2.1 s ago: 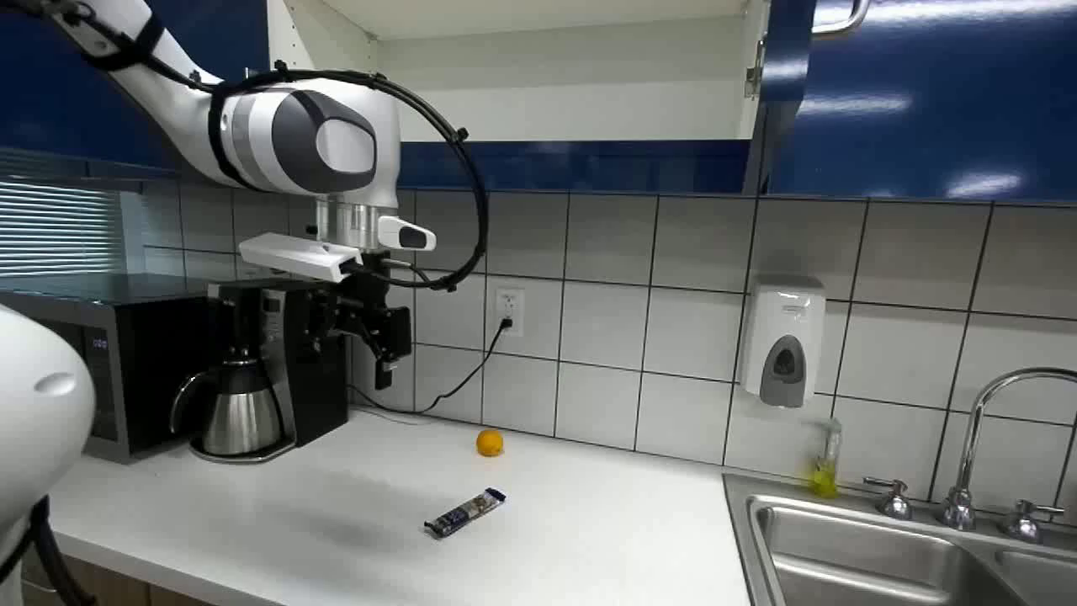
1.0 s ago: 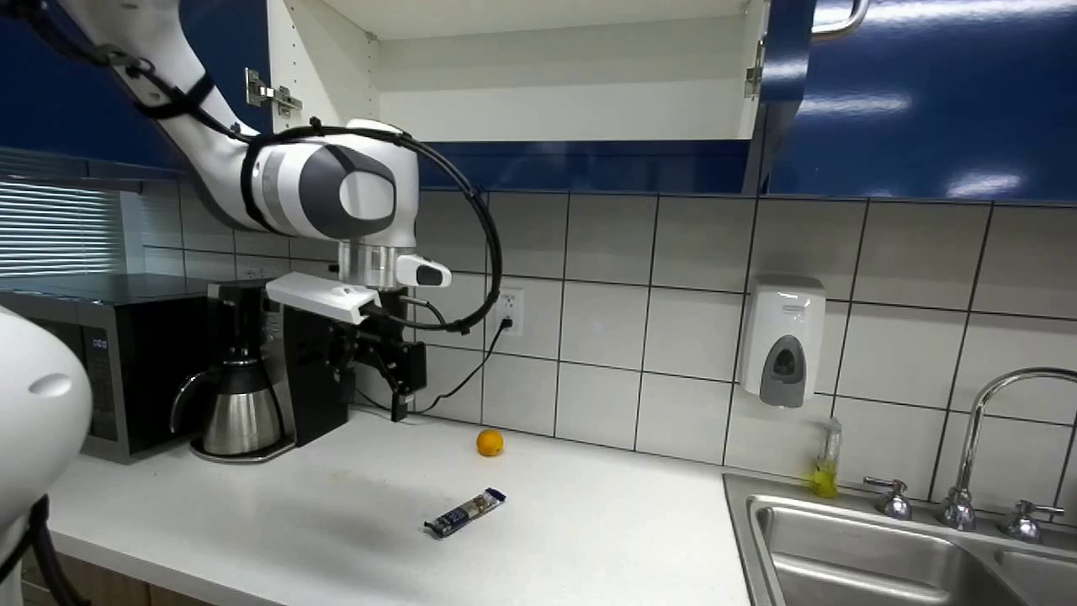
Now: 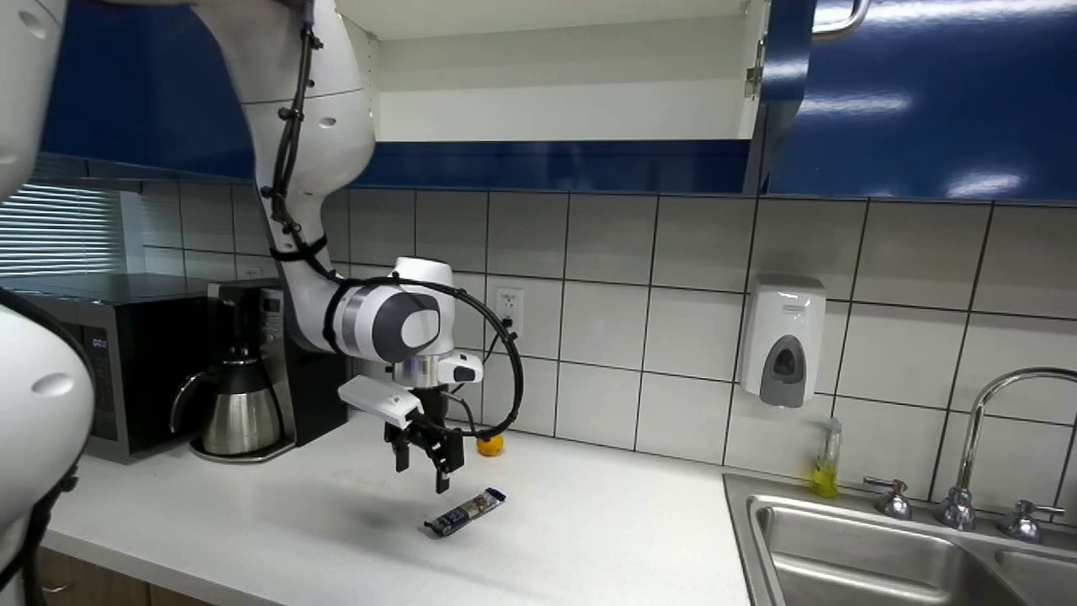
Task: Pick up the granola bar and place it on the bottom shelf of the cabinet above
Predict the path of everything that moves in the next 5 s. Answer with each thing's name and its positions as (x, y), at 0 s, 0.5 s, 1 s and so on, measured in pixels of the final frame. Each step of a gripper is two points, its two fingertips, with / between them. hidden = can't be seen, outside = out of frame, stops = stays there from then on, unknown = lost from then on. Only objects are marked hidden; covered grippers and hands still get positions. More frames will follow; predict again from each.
dark wrapped granola bar: (465, 513) (465, 513) (465, 513) (465, 513) (465, 513) (465, 513) (463, 512) (463, 509) (457, 487) (448, 468) (439, 460)
gripper: (442, 488)/(402, 471) (460, 498)/(424, 480) (475, 503)/(441, 485) (481, 511)/(448, 493) (484, 518)/(452, 500) (484, 520)/(454, 502) (477, 515)/(464, 508) (476, 515)/(464, 507) (470, 491)/(457, 485) (463, 466)/(448, 463) (455, 459)/(438, 457)

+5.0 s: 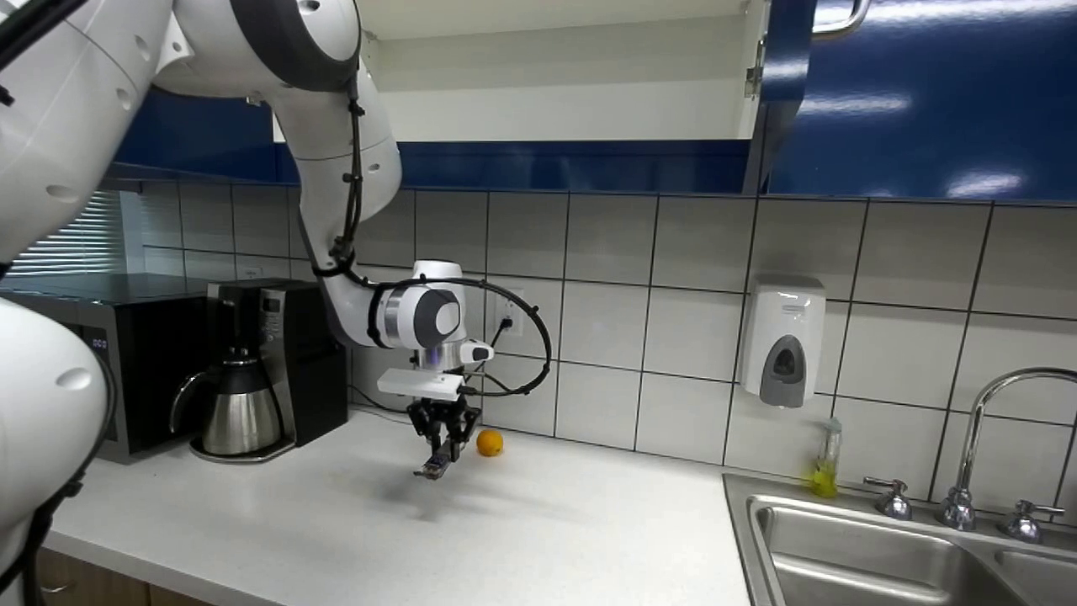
dark wrapped granola bar: (439, 460) (430, 453) (414, 454) (387, 456) (362, 430) (352, 362) (345, 289) (341, 218) (347, 156) (357, 122) (374, 114)
gripper: (455, 459)/(438, 457) (446, 451)/(428, 449) (431, 454)/(412, 452) (406, 459)/(384, 457) (383, 437)/(359, 435) (371, 374)/(346, 372) (370, 295)/(345, 295) (367, 224)/(343, 223) (371, 160)/(348, 160) (379, 128)/(358, 128) (392, 118)/(373, 118)

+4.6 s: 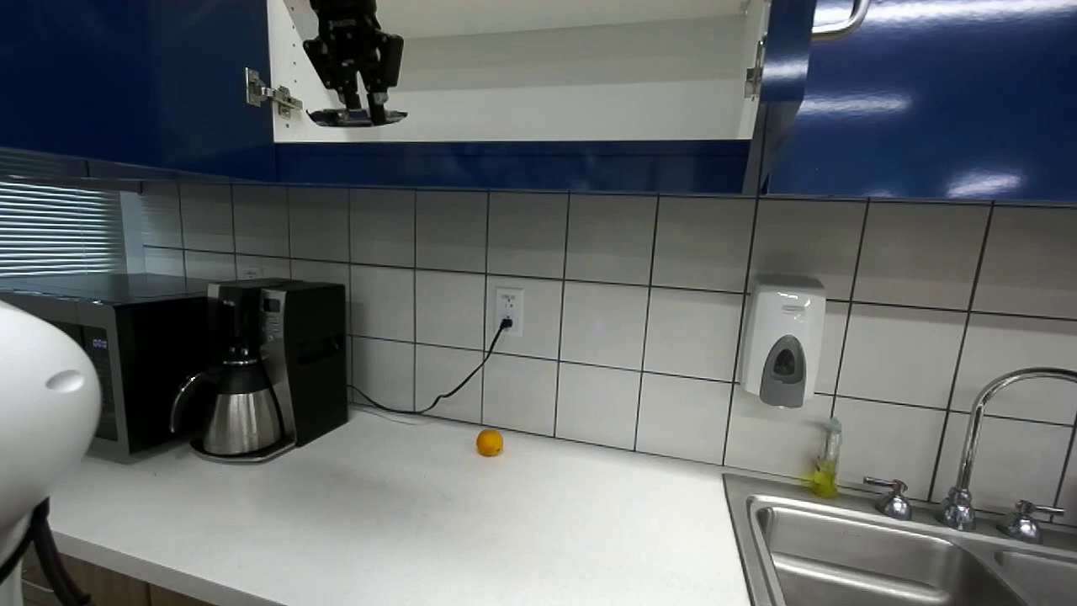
dark wrapped granola bar: (358, 116) (377, 113) (396, 111) (414, 114) (423, 123) (425, 135) stops
gripper: (381, 124)/(361, 125) (395, 118)/(376, 118) (411, 113)/(394, 113) (430, 116)/(414, 116) (437, 128)/(422, 128) (441, 135)/(427, 134) (452, 144)/(424, 142) (456, 139)/(419, 135) (455, 123)/(418, 119) (451, 104)/(412, 100) (432, 95)/(389, 90)

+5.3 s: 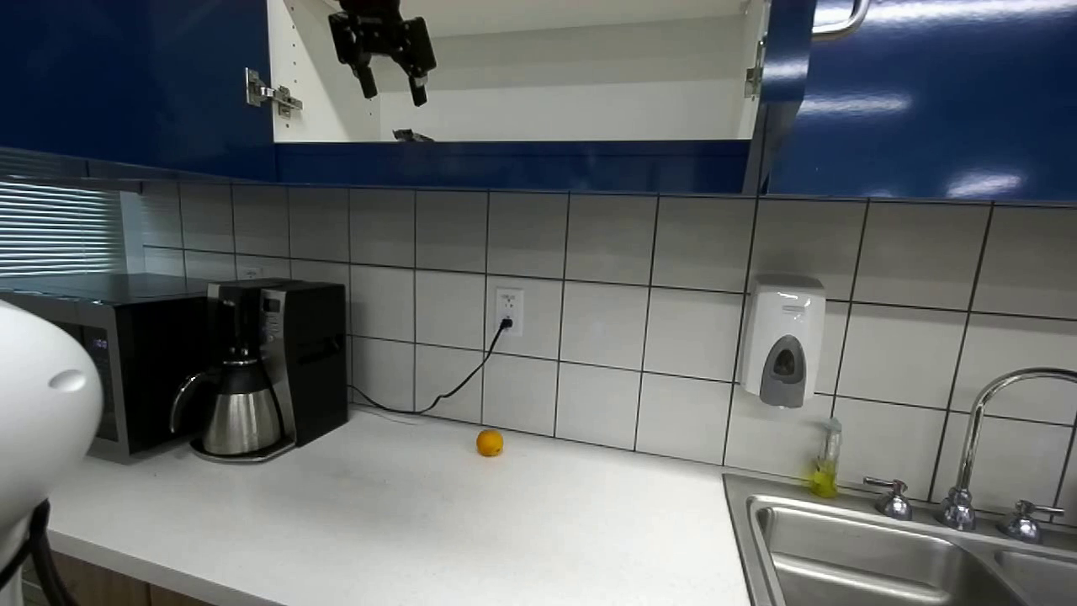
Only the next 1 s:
gripper: (421, 103)/(374, 98) (399, 160)/(344, 155) (377, 246)/(319, 239)

